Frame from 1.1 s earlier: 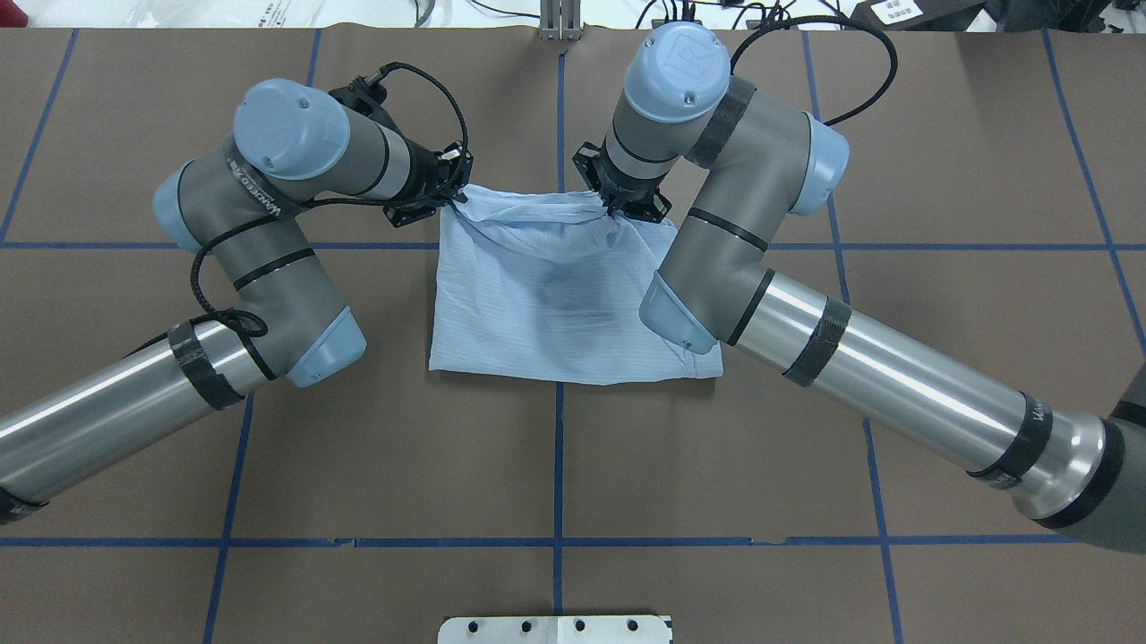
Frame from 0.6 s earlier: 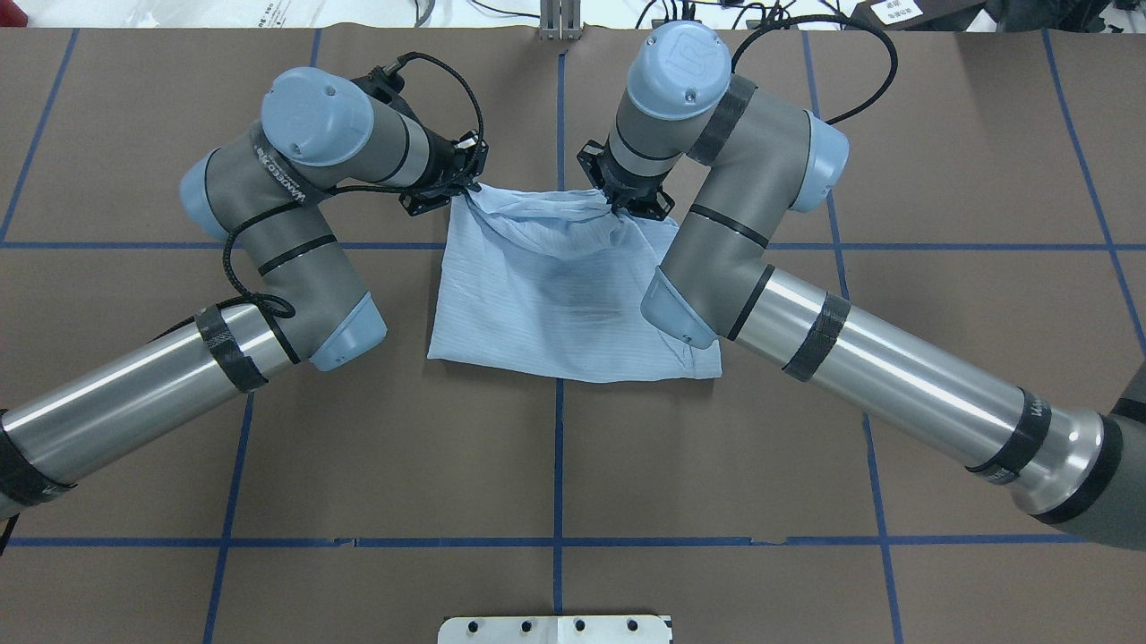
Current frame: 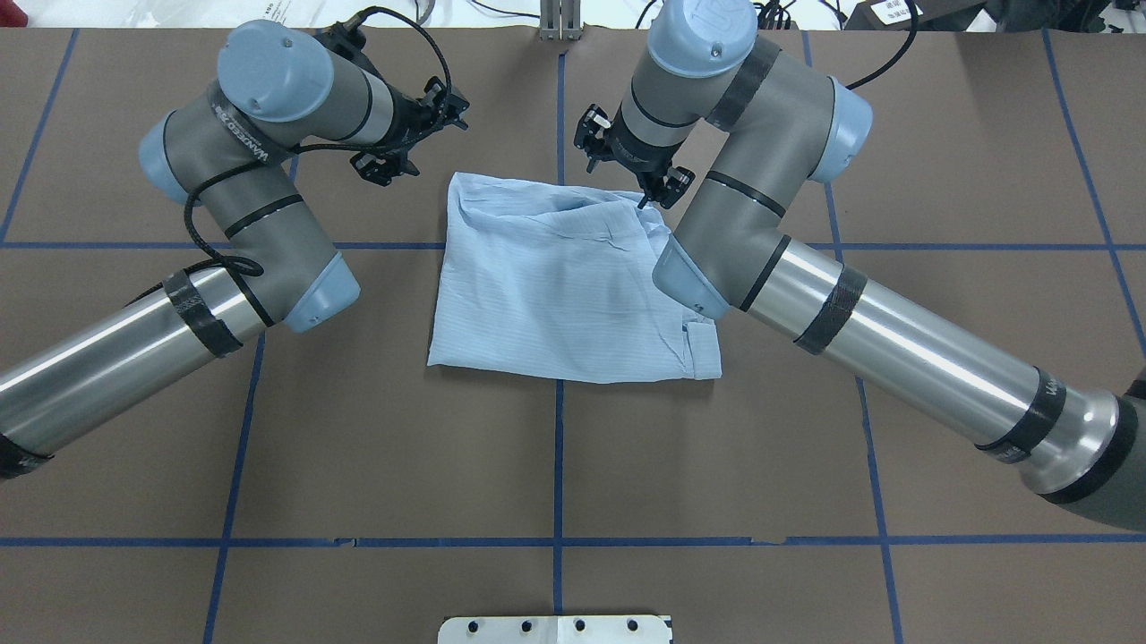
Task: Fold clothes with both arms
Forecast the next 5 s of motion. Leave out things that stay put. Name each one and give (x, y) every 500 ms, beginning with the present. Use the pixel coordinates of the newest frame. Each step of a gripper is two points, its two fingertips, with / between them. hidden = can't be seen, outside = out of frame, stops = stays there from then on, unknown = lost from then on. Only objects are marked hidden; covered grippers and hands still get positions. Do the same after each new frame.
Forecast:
robot's left gripper: (417, 167)/(460, 128) (340, 168)/(393, 132) (181, 156)/(247, 142) outside/(27, 130) outside outside outside outside outside outside outside
robot's right gripper: (594, 170)/(639, 202) (589, 163)/(649, 196) (724, 160)/(796, 166) (936, 153)/(1010, 143) outside outside outside outside outside outside outside

